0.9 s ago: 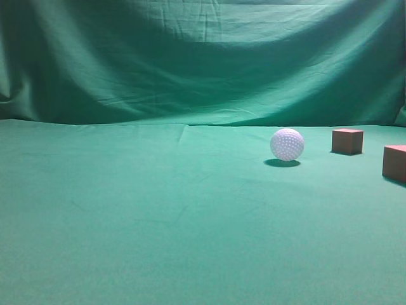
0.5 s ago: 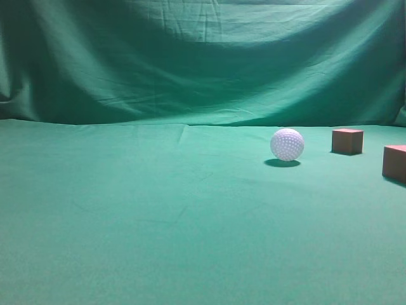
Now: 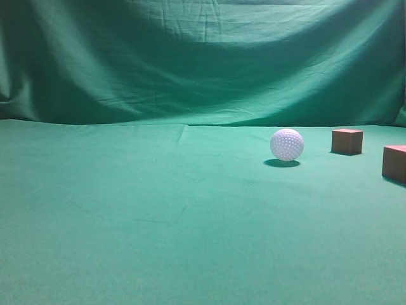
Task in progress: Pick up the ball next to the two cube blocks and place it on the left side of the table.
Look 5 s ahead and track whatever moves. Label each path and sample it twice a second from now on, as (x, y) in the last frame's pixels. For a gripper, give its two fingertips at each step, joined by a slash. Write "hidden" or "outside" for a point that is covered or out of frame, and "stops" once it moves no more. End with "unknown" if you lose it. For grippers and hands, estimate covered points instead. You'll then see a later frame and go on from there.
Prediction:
white dimpled ball: (287, 145) (287, 145) (287, 145) (287, 145) (287, 145) (287, 145) (287, 145) (274, 127) (256, 103) (161, 72) (37, 112)
robot's right gripper: outside outside outside outside outside (360, 33)/(360, 33) (275, 112)/(304, 111) (261, 140)/(290, 139) (265, 149)/(284, 148) (145, 38)/(164, 46) outside/(22, 117)

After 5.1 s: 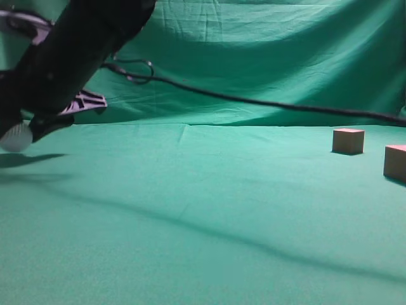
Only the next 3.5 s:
robot's right gripper: outside/(15, 137) outside/(28, 128) outside outside stops

